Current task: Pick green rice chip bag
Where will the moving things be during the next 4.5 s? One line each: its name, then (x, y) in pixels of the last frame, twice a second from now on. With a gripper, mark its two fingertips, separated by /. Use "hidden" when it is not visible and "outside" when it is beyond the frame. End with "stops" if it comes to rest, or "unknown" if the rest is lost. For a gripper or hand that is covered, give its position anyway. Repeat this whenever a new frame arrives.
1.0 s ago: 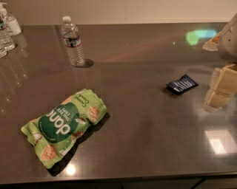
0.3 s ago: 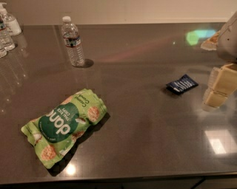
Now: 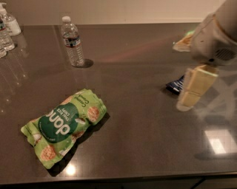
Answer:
green rice chip bag: (64, 125) (64, 125) (64, 125) (64, 125) (64, 125) (64, 125) (64, 125) (66, 123) (75, 120) (81, 107)
robot gripper: (182, 109)/(174, 48) (150, 115)/(142, 56) (127, 123)/(119, 67) (111, 129)/(104, 77) (101, 129)/(94, 80) (93, 127)/(89, 84) (89, 122)/(86, 90) (88, 115)/(86, 94) (94, 107)/(91, 94) (102, 93)/(97, 81)

